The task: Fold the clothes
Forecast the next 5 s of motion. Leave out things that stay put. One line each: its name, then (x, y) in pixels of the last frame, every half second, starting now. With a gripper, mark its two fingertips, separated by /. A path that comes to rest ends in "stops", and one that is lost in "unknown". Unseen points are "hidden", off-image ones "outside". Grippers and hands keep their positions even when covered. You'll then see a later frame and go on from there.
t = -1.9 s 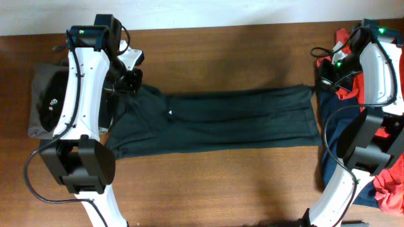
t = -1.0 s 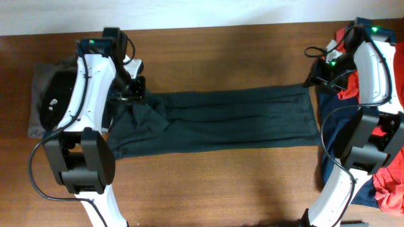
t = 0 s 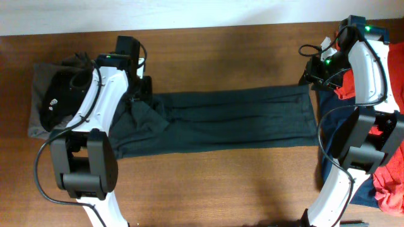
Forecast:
robot's left gripper: (133, 95)/(148, 94) (133, 123)/(133, 123) (123, 100)/(140, 97) (138, 109)/(139, 109) (108, 118)/(116, 118) (126, 119)/(135, 119) (155, 140)/(155, 140) (150, 149)/(152, 149) (128, 127)/(134, 127) (125, 140)/(125, 140) (126, 129)/(134, 128)

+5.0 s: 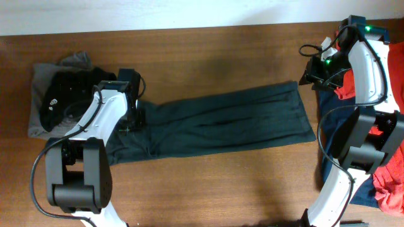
dark green shirt: (206, 125) (206, 125) (205, 125) (203, 127) (203, 127) (203, 127) (203, 127) (202, 127) (228, 122) (213, 125) (203, 126)
robot's left gripper: (126, 129)/(134, 128) (130, 127)/(134, 127) (128, 146)/(128, 146) (110, 146)/(119, 145) (119, 135)/(132, 134) (124, 131)/(141, 129) (123, 125)/(143, 122) (123, 121)/(144, 118) (117, 121)/(138, 118) (105, 111)/(127, 104) (105, 111)/(127, 104)
robot's right gripper: (300, 83)/(311, 88) (300, 83)/(311, 88) (300, 83)/(311, 88) (300, 83)/(311, 88) (300, 75)/(312, 79) (287, 88)/(301, 93) (292, 110)/(305, 112) (286, 116)/(287, 116) (326, 102)/(326, 102) (264, 96)/(264, 96) (207, 117)/(215, 114)

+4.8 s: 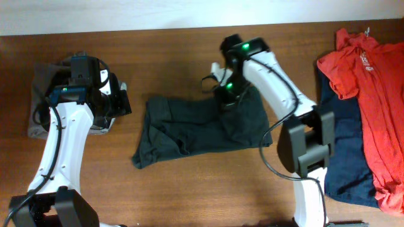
dark green shirt: (203, 126) (202, 126) (202, 126) (202, 126) (202, 126) (206, 127) (176, 122) (167, 121) (175, 123) stops
robot's left gripper: (105, 111)/(127, 104) (105, 111)/(127, 104) (106, 116)/(128, 109) (106, 119)/(129, 112) (129, 130)/(151, 122) (164, 128)/(170, 125) (131, 113)/(132, 113) (168, 106)/(181, 109) (145, 101)/(145, 101) (204, 133)/(204, 133) (161, 103)/(161, 103)
robot's right gripper: (220, 111)/(220, 111) (204, 117)/(214, 114) (233, 96)/(233, 96) (183, 107)/(184, 107) (237, 100)/(238, 100) (247, 97)/(248, 98) stops

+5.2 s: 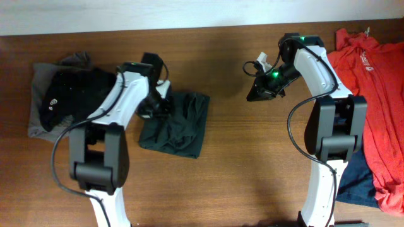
robot's left gripper: (166, 118)/(166, 118) (187, 141)/(187, 141) (142, 120)/(147, 119) (148, 129)/(155, 128) (147, 129)/(156, 128) (147, 125)/(156, 124) (148, 119)/(158, 118) (146, 107)/(159, 106) (149, 114)/(160, 113) (149, 114)/(160, 113) (153, 115)/(163, 113)
robot's right gripper: (248, 99)/(249, 100) (248, 100)/(249, 100) (198, 111)/(204, 109) (203, 115)/(203, 115) (206, 96)/(219, 93) (205, 101)/(205, 101) (206, 93)/(217, 92) (202, 100)/(202, 100) (213, 96)/(223, 95) (203, 108)/(203, 108) (221, 104)/(227, 103)

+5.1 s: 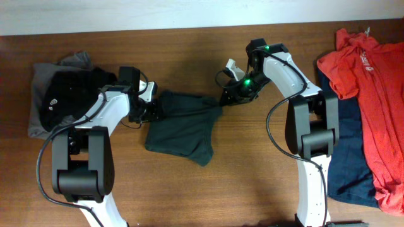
dark green shirt: (183, 126) (184, 127) (184, 127) (186, 128) (189, 130) (190, 128) (188, 124) (187, 120) (188, 118) (190, 118) (182, 110)
robot's left gripper: (153, 115)/(164, 114) (138, 123)/(155, 116) (149, 117)/(149, 117) (158, 140)/(160, 139) (158, 102)/(162, 102) (156, 118)/(156, 118) (163, 120)/(163, 120) (159, 97)/(170, 94) (137, 128)/(155, 114) (166, 127)/(180, 110) (172, 118)/(176, 115)
robot's right gripper: (221, 105)/(228, 104) (224, 109)/(226, 109) (196, 104)/(196, 104) (212, 113)/(212, 113) (219, 131)/(219, 131) (216, 114)/(216, 114) (218, 111)/(218, 111) (209, 101)/(210, 101) (206, 114)/(207, 114) (205, 115)/(206, 115) (207, 118)/(207, 118)

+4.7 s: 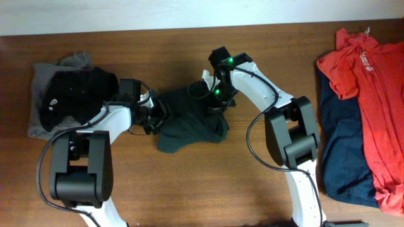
dark green shirt: (191, 118) (176, 105) (121, 73) (81, 89) (85, 101) stops
robot's left gripper: (170, 122)/(180, 112) (174, 116)/(175, 116) (119, 63)/(120, 63) (58, 79)/(59, 77) (66, 125)/(76, 105) (40, 106)/(74, 94) (88, 86)/(126, 105) (84, 87)/(123, 106) stops
robot's right gripper: (205, 115)/(206, 115) (213, 123)/(213, 123) (241, 86)/(241, 86) (237, 90)/(237, 90) (239, 92)/(239, 92) (239, 83)/(239, 83) (280, 62)/(318, 53) (279, 62)/(316, 54) (280, 61)/(319, 48) (267, 141)/(298, 129) (266, 145)/(297, 133)

